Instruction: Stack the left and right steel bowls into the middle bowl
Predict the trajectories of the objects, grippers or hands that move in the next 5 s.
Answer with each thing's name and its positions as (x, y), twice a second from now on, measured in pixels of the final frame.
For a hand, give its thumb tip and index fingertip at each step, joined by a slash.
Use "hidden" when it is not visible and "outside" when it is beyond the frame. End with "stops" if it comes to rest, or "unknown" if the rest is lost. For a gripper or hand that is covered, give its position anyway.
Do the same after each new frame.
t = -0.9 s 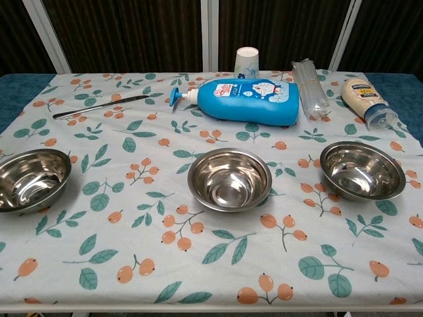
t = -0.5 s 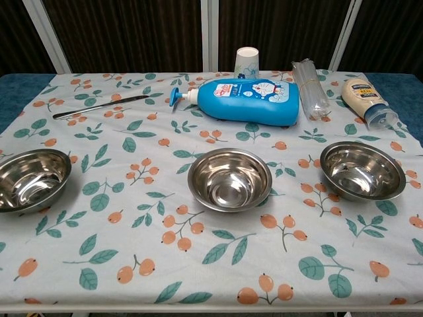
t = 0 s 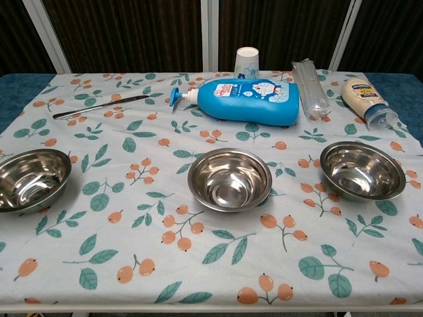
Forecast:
steel bowl: (362, 172) (362, 172) (362, 172) (362, 172) (362, 171) (360, 170) (319, 135) (232, 162) (227, 173) (227, 172) (230, 178)
right hand: outside outside (417, 205)/(394, 174) (392, 207)/(363, 179) (380, 205)/(370, 192) (383, 203)/(381, 195) (341, 171)/(338, 161) (262, 192)/(258, 186) (257, 192)/(234, 164) (273, 156)/(245, 125) (332, 86)/(304, 50)

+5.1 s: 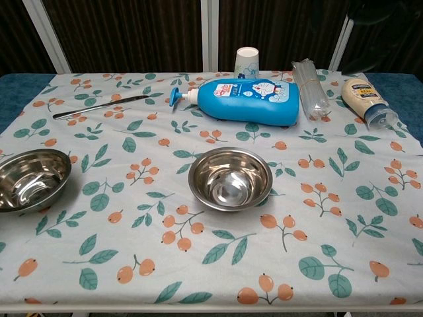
steel bowl: (28, 181) (28, 181) (28, 181) (28, 181) (28, 181) (27, 180) (40, 170) (96, 156) (192, 158) (223, 155) (231, 178)
left hand: outside (0, 211)/(24, 182) (0, 217)/(18, 185) (0, 219)/(18, 196) (5, 218)/(16, 204) (10, 215)/(10, 207) (23, 205)/(17, 199) (78, 192)/(71, 184) (165, 193)/(169, 184) (192, 190)/(197, 180) (186, 186)/(235, 157)
right hand: (344, 72)/(316, 35) (382, 50)/(357, 5) (397, 48)/(373, 0) (404, 52)/(383, 0) outside outside outside outside outside outside outside

